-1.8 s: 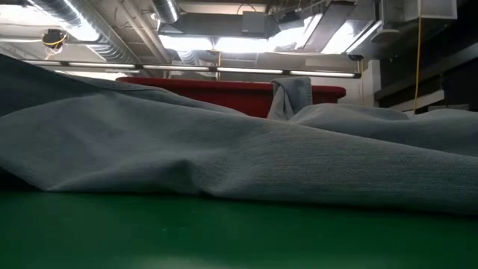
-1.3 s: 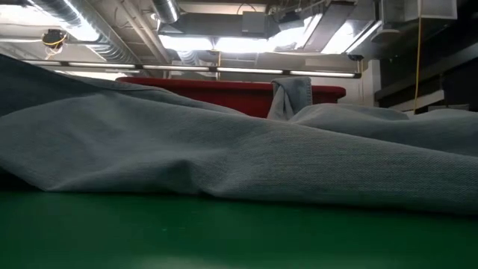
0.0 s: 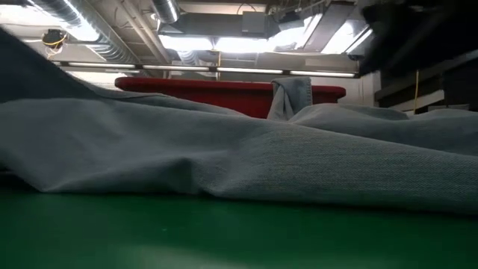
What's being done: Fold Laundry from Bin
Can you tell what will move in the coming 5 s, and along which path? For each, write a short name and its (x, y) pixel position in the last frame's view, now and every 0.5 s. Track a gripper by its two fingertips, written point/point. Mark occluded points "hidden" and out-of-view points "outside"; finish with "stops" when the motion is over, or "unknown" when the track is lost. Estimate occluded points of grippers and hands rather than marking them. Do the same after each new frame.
light blue jeans: (238, 143) (240, 137) (248, 132) (256, 130) (258, 130) (258, 130) (257, 130) (257, 130) (257, 131) (257, 131) (254, 131)
right gripper: (358, 75)/(351, 55) (299, 58)/(312, 58) outside outside outside outside outside outside outside outside outside

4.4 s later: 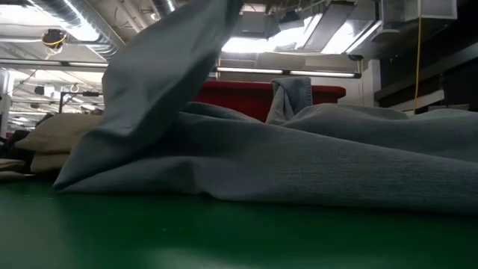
light blue jeans: (258, 132) (254, 131) (251, 130) (245, 132) (227, 140) (228, 138) (234, 132) (236, 137) (239, 148) stops
left gripper: outside outside outside (116, 22)/(123, 24) outside outside (40, 28)/(51, 27) (34, 38)/(57, 35) (15, 39)/(85, 31) outside outside
right gripper: outside outside outside outside outside outside (351, 76)/(360, 78) (353, 93)/(362, 95) (354, 101)/(362, 102) stops

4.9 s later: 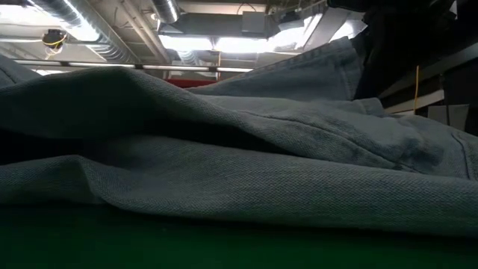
light blue jeans: (239, 148) (239, 149) (239, 150) (239, 152) (240, 155) (240, 159) (241, 160) (242, 160) (242, 161) stops
left gripper: outside outside outside outside outside outside outside outside (28, 79)/(45, 77) (56, 98)/(68, 97) outside
right gripper: (354, 101)/(362, 102) (354, 101)/(362, 102) (354, 101)/(362, 102) (356, 103)/(365, 105) (362, 109)/(370, 110) (364, 111)/(374, 113) (365, 98)/(378, 105) (367, 72)/(387, 89) (359, 40)/(370, 42) (347, 33)/(356, 35) (349, 47)/(359, 50)

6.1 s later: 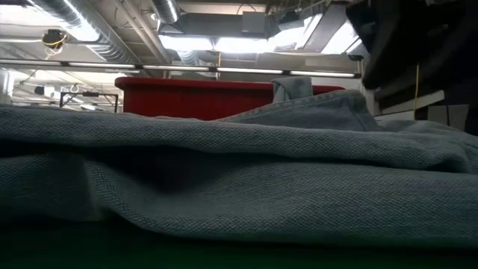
light blue jeans: (242, 174) (242, 185) (242, 194) (242, 196) (242, 196) (242, 196) (242, 196) (242, 196) (242, 196) (242, 195) (243, 190)
left gripper: outside outside outside outside (179, 29)/(185, 29) (198, 7)/(203, 7) (205, 23)/(209, 22) (205, 23)/(209, 22) (205, 23)/(209, 22) (202, 29)/(207, 29) (199, 39)/(204, 38)
right gripper: (364, 87)/(376, 88) (393, 140)/(461, 140) (427, 143)/(472, 136) (354, 39)/(402, 35) (344, 19)/(367, 25) (329, 49)/(334, 51) (309, 66)/(316, 72) (302, 75)/(310, 79) (298, 81)/(305, 84) (286, 72)/(294, 73) (267, 27)/(275, 28)

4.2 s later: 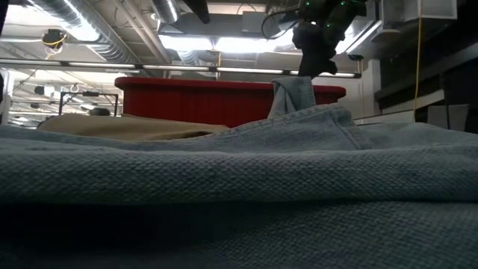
light blue jeans: (242, 196) (242, 194) (243, 187) (243, 185) (243, 185) (245, 185) (245, 185) (245, 185) (244, 185) (241, 184) (236, 182)
left gripper: (205, 23)/(209, 22) (200, 34)/(205, 33) (198, 42)/(203, 41) (205, 48)/(211, 46) (217, 59)/(223, 57) (227, 84)/(245, 79) (248, 82)/(265, 77) (261, 83)/(271, 79) (247, 56)/(254, 53) outside outside
right gripper: (298, 82)/(305, 84) (279, 65)/(286, 66) (260, 2)/(267, 2) outside outside outside outside outside outside outside outside

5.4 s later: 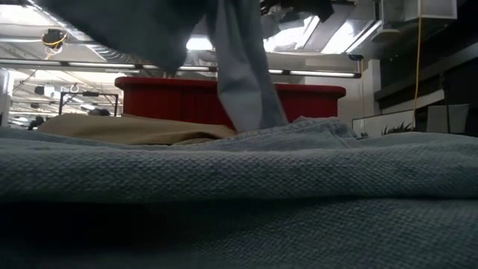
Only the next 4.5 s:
light blue jeans: (232, 179) (227, 177) (223, 176) (228, 184) (233, 191) stops
left gripper: outside outside outside outside (60, 36)/(67, 33) (59, 87)/(68, 82) (67, 95)/(75, 93) (71, 104)/(80, 101) (72, 116)/(80, 114) (97, 85)/(103, 84)
right gripper: outside outside (197, 20)/(203, 30) (215, 11)/(227, 41) (287, 32)/(297, 28) outside outside outside outside outside

